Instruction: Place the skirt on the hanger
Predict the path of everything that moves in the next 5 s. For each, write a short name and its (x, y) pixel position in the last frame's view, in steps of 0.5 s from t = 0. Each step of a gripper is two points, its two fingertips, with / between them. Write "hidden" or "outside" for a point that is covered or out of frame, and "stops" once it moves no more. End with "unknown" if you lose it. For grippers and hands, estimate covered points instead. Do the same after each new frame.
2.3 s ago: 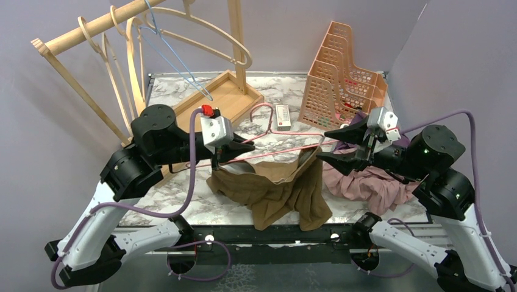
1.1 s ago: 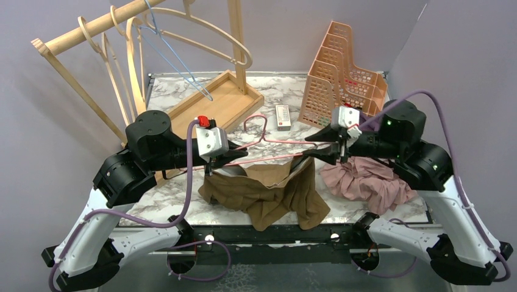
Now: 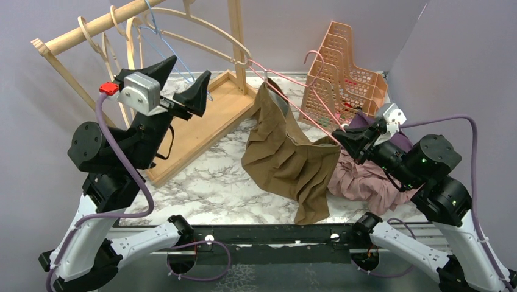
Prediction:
brown pleated skirt: (288, 156) (271, 142) (253, 127) (235, 113) (234, 101) (236, 91) (230, 83) (226, 83) stops
pink wire hanger: (301, 98) (276, 78) (252, 58) (227, 38) (228, 28) (236, 21) (224, 14) (215, 17) (209, 18) stops
robot's left gripper: (180, 56)/(210, 70) (179, 55)/(209, 64) (153, 66)/(184, 74) (140, 74)/(172, 80) (130, 81)/(162, 85) (153, 73)/(184, 78) (134, 80)/(166, 84) (136, 83)/(167, 87) (139, 86)/(169, 89) stops
robot's right gripper: (333, 129)/(334, 129) (321, 112)/(321, 112) (277, 86)/(277, 86) (254, 62)/(255, 62) (254, 60)/(255, 60) (260, 43)/(260, 43) (238, 36)/(238, 36) (230, 35)/(230, 35) (223, 40)/(223, 40) (222, 44)/(222, 44) (222, 40)/(224, 39)

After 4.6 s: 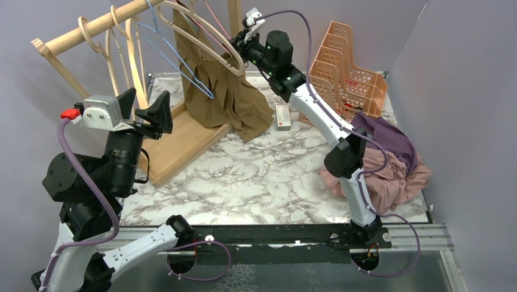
brown pleated skirt: (221, 82) (222, 83) (224, 86) (229, 106) (230, 108) (229, 108) (229, 107) (229, 107) (230, 105) stops
pink wire hanger: (207, 18) (209, 18) (215, 22) (229, 92) (234, 109) (236, 115) (236, 115) (236, 115) (234, 105) (235, 96) (243, 88)
robot's left gripper: (138, 87)/(168, 90) (139, 87)/(169, 91) (146, 86)/(175, 90) (164, 66)/(193, 69) (188, 46)/(215, 46) (190, 56)/(216, 61) (194, 73)/(218, 78) (196, 77)/(219, 81) (197, 81)/(220, 86) (197, 82)/(220, 87) (204, 88)/(226, 91)
robot's right gripper: (223, 44)/(223, 43) (222, 39)/(224, 38) (222, 34)/(223, 34) (233, 24)/(234, 24) (247, 47)/(249, 46) (260, 132)/(267, 130) (252, 142)/(259, 139) (251, 147)/(254, 146) (253, 142)/(253, 142) (258, 120)/(258, 120) (270, 108)/(270, 108)

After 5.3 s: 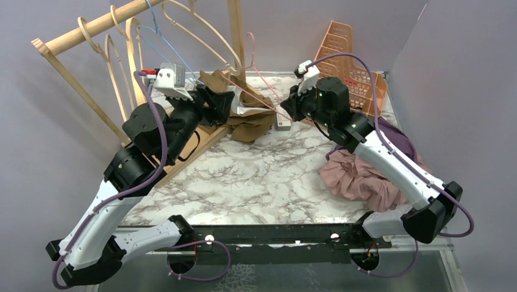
brown pleated skirt: (237, 107) (240, 109) (239, 111) (240, 112) (240, 114) (242, 119) (245, 125) (250, 143) (251, 154) (251, 154) (251, 149)
pink wire hanger: (251, 83) (258, 87) (258, 92) (263, 90) (260, 85) (255, 84) (252, 83) (250, 102) (240, 106) (236, 106) (239, 83)
robot's left gripper: (212, 90)/(232, 92) (244, 91)/(260, 90) (274, 103)/(287, 97) (283, 94)/(283, 94) (277, 91)/(277, 91) (276, 89)/(276, 89) (276, 91)/(276, 91) (278, 108)/(278, 108) (265, 110)/(265, 110) (263, 106)/(263, 106) (269, 75)/(269, 75)
robot's right gripper: (283, 102)/(283, 102) (291, 107)/(292, 107) (293, 114)/(293, 114) (294, 119)/(294, 119) (291, 123)/(299, 116) (285, 128)/(291, 122) (294, 125)/(294, 125) (301, 137)/(301, 137) (293, 135)/(293, 134) (291, 128)/(291, 128) (297, 102)/(297, 102)

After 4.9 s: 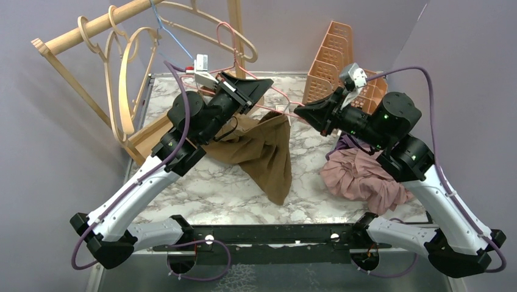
brown pleated skirt: (251, 148) (253, 150) (254, 152) (252, 149) (254, 149) (263, 156) (270, 163) (270, 164) (268, 162) (263, 153) (263, 149)
pink wire hanger: (239, 82) (237, 89) (235, 95) (237, 91) (243, 97) (248, 102) (253, 108) (250, 109) (246, 101) (241, 88) (239, 86)
blue wire hanger: (176, 48) (175, 49) (174, 51) (176, 50) (179, 49) (180, 49) (183, 48) (204, 42) (201, 37) stops
robot's left gripper: (269, 79)/(269, 79) (258, 90)/(260, 89) (238, 102)/(247, 98) (200, 81)/(215, 80) (169, 61)/(190, 49) (165, 57)/(185, 46) (196, 38)/(197, 38) (203, 31)/(214, 27) (186, 33)/(201, 26) (173, 45)/(187, 38) (248, 82)/(257, 73)
robot's right gripper: (297, 106)/(297, 106) (289, 108)/(289, 108) (294, 112)/(294, 112) (296, 107)/(296, 107) (299, 110)/(299, 110) (307, 112)/(307, 112) (308, 114)/(308, 114) (300, 111)/(300, 111) (294, 99)/(294, 99) (288, 84)/(288, 84) (289, 81)/(289, 81)

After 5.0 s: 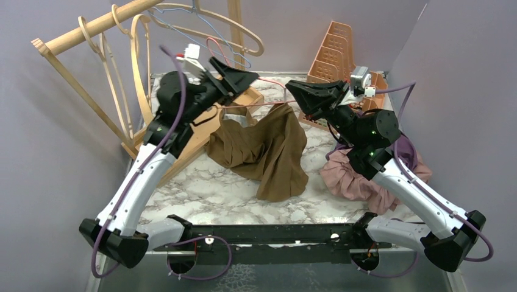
brown pleated skirt: (263, 149) (253, 144) (242, 139) (226, 129) (218, 118) (218, 119) (220, 120) (218, 122) (216, 121) (213, 119) (213, 118)
pink wire hanger: (239, 86) (235, 77) (231, 68) (210, 53) (199, 46) (199, 47) (199, 49) (193, 46) (188, 43) stops
robot's left gripper: (247, 82)/(255, 73) (259, 64)/(259, 63) (248, 50)/(248, 50) (226, 34)/(226, 34) (210, 26)/(210, 26) (214, 29)/(214, 29) (215, 30)/(215, 30) (209, 29)/(210, 23) (205, 30)/(207, 22) (205, 31)/(207, 23) (202, 37)/(206, 27)
robot's right gripper: (289, 81)/(289, 81) (289, 83)/(289, 83) (276, 99)/(283, 86) (284, 100)/(291, 84) (276, 81)/(286, 66) (246, 66)/(259, 53) (247, 70)/(247, 70) (237, 70)/(237, 70) (232, 60)/(232, 60) (224, 52)/(225, 52) (223, 54)/(223, 54)

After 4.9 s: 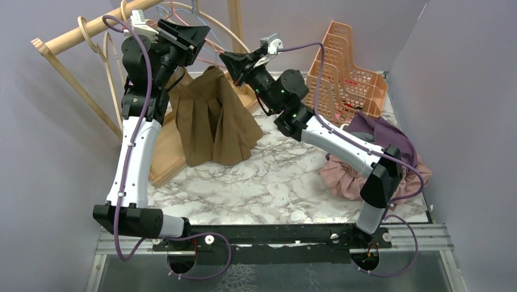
brown pleated skirt: (212, 118) (214, 120) (212, 116) (210, 115) (210, 115) (211, 113) (215, 108) stops
pink wire hanger: (185, 40) (188, 50) (191, 41) (190, 40) (190, 41) (192, 41) (198, 37) stops
wooden hanger: (141, 66) (143, 65) (143, 65) (142, 66) (139, 70) (129, 76) (107, 83) (118, 80) (116, 84) (111, 86) (109, 87)
robot's left gripper: (204, 36)/(207, 27) (194, 44)/(200, 35) (178, 45)/(189, 38) (122, 66)/(140, 57) (144, 88)/(160, 80) (133, 93)/(140, 89) (120, 102)/(127, 98) (130, 96)/(147, 89) (185, 89)/(200, 94) (223, 102)/(231, 108) (261, 130)/(270, 136)
robot's right gripper: (223, 53)/(223, 53) (227, 59)/(233, 56) (238, 57)/(253, 48) (236, 67)/(254, 59) (243, 66)/(257, 61) (240, 61)/(241, 59) (242, 59)/(243, 58) (240, 64)/(251, 55) (275, 81)/(287, 72) (285, 119)/(298, 116) (300, 128)/(312, 129)

